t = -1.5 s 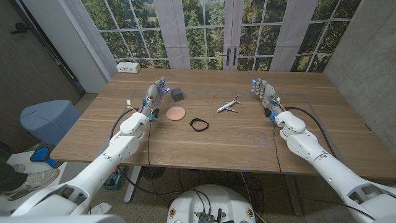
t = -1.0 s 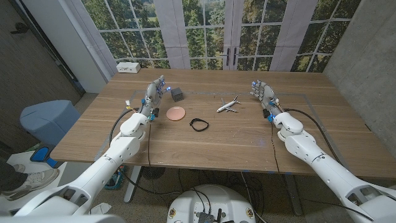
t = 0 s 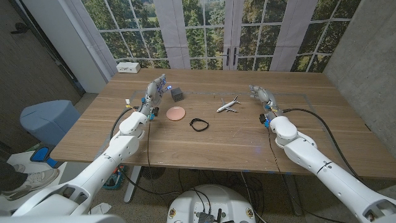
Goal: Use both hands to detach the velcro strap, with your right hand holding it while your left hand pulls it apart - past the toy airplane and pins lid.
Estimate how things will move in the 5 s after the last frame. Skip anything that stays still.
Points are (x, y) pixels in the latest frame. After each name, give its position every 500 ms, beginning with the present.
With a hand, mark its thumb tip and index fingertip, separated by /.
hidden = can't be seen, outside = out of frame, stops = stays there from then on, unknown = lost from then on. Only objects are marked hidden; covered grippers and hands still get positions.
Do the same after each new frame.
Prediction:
right robot hand: (251, 96)/(251, 86) (249, 96)/(247, 88) (247, 97)/(244, 90) (241, 97)/(239, 92) (233, 98)/(233, 93) (225, 101)/(226, 94) (220, 104)/(221, 97) (215, 108)/(217, 100) (211, 112)/(213, 104) (207, 116)/(210, 108) (205, 118)/(207, 110)

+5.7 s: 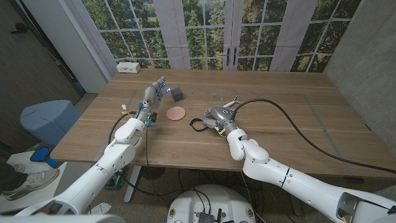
black velcro strap: (199, 125) (200, 124) (200, 123) (202, 124) (204, 125) (207, 118) (209, 111) (212, 105) (212, 100) (210, 96) (208, 94)
left robot hand: (170, 90)/(164, 77) (170, 90)/(164, 77) (170, 89)/(164, 77) (169, 89)/(164, 77) (169, 90)/(163, 77) (172, 91)/(166, 78) (174, 92)/(170, 78) (178, 93)/(175, 80) (182, 94)/(182, 82) (185, 95)/(187, 84) (189, 95)/(192, 86)
right robot hand: (204, 121)/(205, 115) (205, 121)/(205, 116) (206, 121)/(205, 117) (207, 122)/(207, 118) (209, 122)/(208, 118) (212, 115)/(210, 111) (215, 108)/(213, 104) (218, 102)/(216, 98) (219, 98)/(218, 93) (217, 94)/(216, 89) (214, 92)/(213, 87)

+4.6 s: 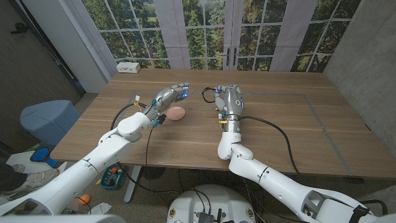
black velcro strap: (210, 95) (207, 94) (205, 92) (202, 91) (200, 89) (200, 87) (202, 85) (206, 83) (209, 81) stops
left robot hand: (186, 95)/(188, 84) (190, 96)/(193, 86) (192, 96)/(196, 89) (194, 97)/(198, 90) (195, 96)/(200, 91) (196, 95)/(200, 90) (196, 93)/(199, 89) (196, 92)/(200, 88) (196, 90)/(200, 87) (195, 90)/(198, 83) (195, 88)/(195, 79)
right robot hand: (217, 93)/(215, 89) (213, 91)/(212, 87) (211, 89)/(209, 85) (208, 87)/(206, 83) (206, 85)/(204, 80) (207, 82)/(205, 78) (211, 80)/(209, 76) (216, 79)/(214, 75) (222, 79)/(220, 75) (223, 78)/(222, 74) (225, 77)/(224, 74)

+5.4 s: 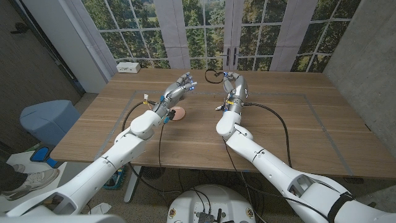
black velcro strap: (214, 76) (217, 78) (220, 84) (224, 90) (232, 97) (239, 103) (244, 107) stops
left robot hand: (196, 83)/(191, 76) (194, 82)/(187, 71) (190, 82)/(187, 68) (190, 80)/(185, 66) (191, 80)/(186, 66) (192, 79)/(187, 66) (193, 80)/(188, 66) (193, 80)/(188, 66) (192, 80)/(187, 66) (190, 81)/(184, 68) (187, 82)/(181, 70)
right robot hand: (225, 77)/(224, 74) (227, 79)/(226, 76) (230, 83)/(229, 79) (233, 88)/(233, 84) (238, 93)/(242, 88) (244, 97)/(250, 91) (248, 98)/(256, 93) (249, 94)/(256, 90) (251, 92)/(252, 87) (250, 91)/(251, 84) (249, 92)/(251, 81)

